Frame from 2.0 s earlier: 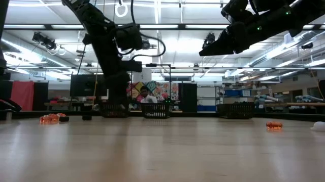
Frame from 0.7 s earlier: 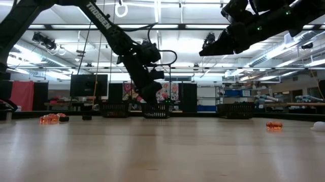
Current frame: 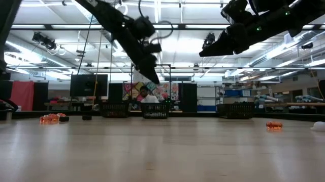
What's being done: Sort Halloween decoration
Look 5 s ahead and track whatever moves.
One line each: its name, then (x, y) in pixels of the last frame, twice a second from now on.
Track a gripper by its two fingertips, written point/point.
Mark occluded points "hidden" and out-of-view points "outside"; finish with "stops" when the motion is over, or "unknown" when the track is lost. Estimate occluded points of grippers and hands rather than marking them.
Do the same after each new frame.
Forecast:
small black decoration: (87, 118) (87, 118) (87, 118) (86, 118) (84, 117) (86, 114) (118, 106) (167, 98) (206, 94) (221, 93) (228, 100)
robot's left gripper: (157, 83)/(158, 83) (116, 89)/(116, 89) (90, 109)/(91, 110) (86, 119)/(89, 120) (83, 121)/(84, 121) (89, 116)/(89, 116) (125, 103)/(125, 103) (173, 96)/(173, 96) (211, 90)/(211, 90) (223, 88)/(224, 88) (233, 91)/(233, 91)
robot's right gripper: (200, 55)/(200, 55) (200, 55)/(200, 55) (199, 54)/(200, 55) (199, 54)/(200, 54) (199, 54)/(200, 54) (199, 54)/(200, 54) (199, 53)/(199, 54) (206, 44)/(209, 43) (209, 46)/(212, 44) stops

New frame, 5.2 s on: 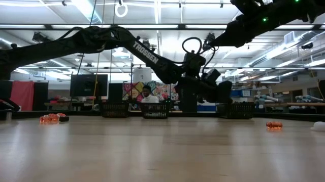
orange translucent pumpkin: (274, 125) (274, 125) (274, 125) (274, 125) (274, 125) (274, 125) (274, 125) (274, 125) (275, 125) (262, 120) (232, 109)
robot's left gripper: (233, 100)/(233, 100) (233, 100)/(234, 100) (231, 86)/(236, 85) (220, 74)/(223, 73) (195, 62)/(195, 61) (169, 44)/(168, 41) (146, 55)/(144, 54) (129, 67)/(128, 67) (127, 68)/(126, 68) (126, 69)/(124, 69) (120, 76)/(118, 76)
robot's right gripper: (211, 45)/(214, 43) (210, 45)/(213, 43) (217, 39)/(221, 37) (231, 26)/(235, 23) (233, 31)/(230, 33) (250, 68)/(245, 72) (264, 99)/(254, 100) (281, 118)/(271, 118) (283, 132)/(272, 128) (277, 129)/(271, 127) (234, 114)/(231, 112)

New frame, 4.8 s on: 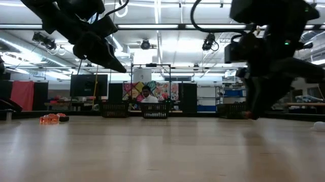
orange translucent pumpkin: (249, 115) (206, 101) (175, 82) (143, 72) (124, 82) (117, 100) (114, 113) stops
robot's left gripper: (124, 71)/(123, 71) (113, 82)/(112, 82) (109, 66)/(107, 65) (97, 69)/(97, 68) (92, 63)/(93, 62) (90, 65)/(92, 65) (91, 65)/(92, 64) (90, 68)/(91, 68) (90, 70)/(91, 69) (93, 84)/(93, 82) (84, 93)/(83, 90)
robot's right gripper: (252, 118)/(248, 116) (211, 107)/(208, 106) (173, 83)/(173, 83) (143, 71)/(145, 71) (111, 79)/(115, 79) (112, 96)/(116, 97) (111, 99)/(118, 100) (104, 69)/(109, 70) (106, 86)/(111, 86) (147, 75)/(150, 76) (160, 84)/(164, 84)

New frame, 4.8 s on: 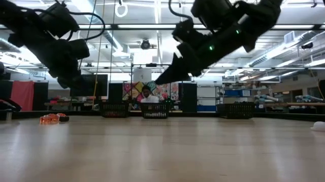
orange translucent pumpkin: (61, 116) (61, 116) (61, 116) (61, 116) (61, 116) (61, 116) (61, 116) (61, 116) (77, 107) (94, 97) (102, 97)
robot's left gripper: (89, 93)/(88, 90) (78, 99)/(78, 96) (61, 108)/(62, 109) (62, 110)/(65, 112) (60, 115)/(62, 117) (60, 118)/(61, 119) (60, 118)/(60, 118) (60, 118)/(60, 118) (65, 115)/(65, 115) (84, 103)/(85, 104) (110, 94)/(110, 95)
robot's right gripper: (157, 82)/(160, 83) (163, 86)/(166, 85) (160, 82)/(163, 80) (158, 80)/(160, 78) stops

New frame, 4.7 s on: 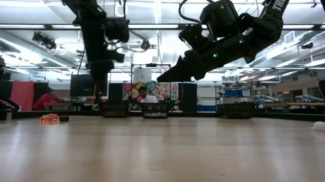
orange translucent pumpkin: (100, 93) (104, 100) (107, 107) (111, 114) stops
orange translucent pumpkin: (46, 120) (46, 120) (46, 120) (46, 120) (46, 120) (46, 120) (46, 120) (48, 120) (55, 120) stops
robot's left gripper: (102, 92)/(102, 93) (111, 101)/(111, 101) (112, 106)/(112, 107) (111, 95)/(112, 96) (76, 91)/(74, 90) (53, 99)/(46, 99) (45, 112)/(31, 114) (46, 116)/(32, 119) (58, 113)/(44, 116) (59, 111)/(46, 114) (58, 116)/(43, 117)

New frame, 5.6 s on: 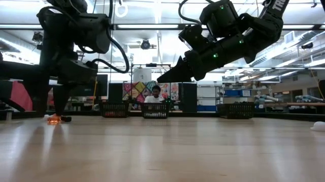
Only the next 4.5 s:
orange translucent pumpkin: (54, 120) (54, 120) (53, 120) (14, 118) (2, 118) stops
robot's left gripper: (56, 114)/(41, 116) (61, 114)/(46, 116) (58, 120)/(46, 122) (51, 120)/(50, 121) (40, 105)/(36, 105) (22, 116)/(1, 116) (18, 109)/outside (10, 112)/outside (14, 117)/outside (20, 95)/(0, 94)

